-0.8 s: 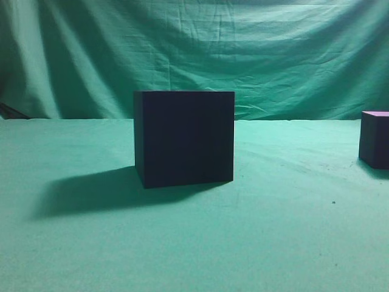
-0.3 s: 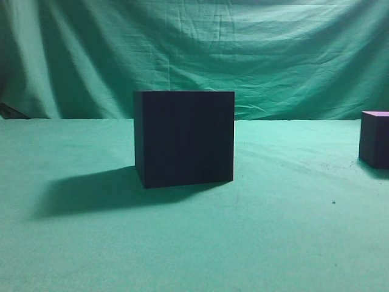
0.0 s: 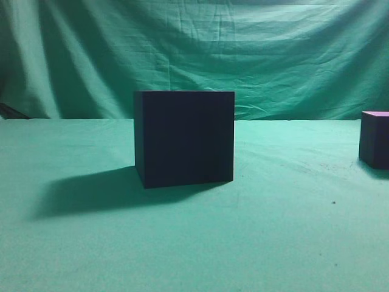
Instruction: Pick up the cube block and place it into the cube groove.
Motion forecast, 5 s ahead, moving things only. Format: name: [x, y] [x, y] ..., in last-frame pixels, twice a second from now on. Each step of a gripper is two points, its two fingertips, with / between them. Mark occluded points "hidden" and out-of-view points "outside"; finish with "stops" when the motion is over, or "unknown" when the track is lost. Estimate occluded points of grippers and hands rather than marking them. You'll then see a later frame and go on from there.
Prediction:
small purple cube: [382, 140] [382, 140] [382, 140] [382, 140] [382, 140] [382, 140] [380, 134] [375, 110] [370, 85] [280, 20] [189, 29]
robot gripper: outside outside outside outside outside outside [349, 101]/[388, 101] [350, 95]/[388, 95] [351, 89]/[388, 89] [252, 19]/[318, 20] [158, 24]/[227, 27]

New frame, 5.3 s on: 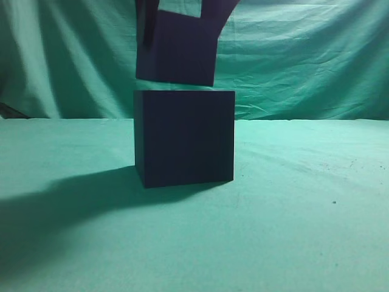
small purple cube: [177, 48] [182, 59] [187, 63] [194, 68] [200, 72] hidden hidden hidden hidden hidden hidden
large dark box with cube groove: [184, 138] [185, 138] [188, 138] [193, 136] [198, 135] [197, 137] [195, 139] stops
robot gripper: [147, 47]/[213, 49] [150, 56]/[217, 57] [156, 61]/[222, 60] [161, 70]/[229, 66] [166, 79]/[236, 72] outside outside outside outside outside outside

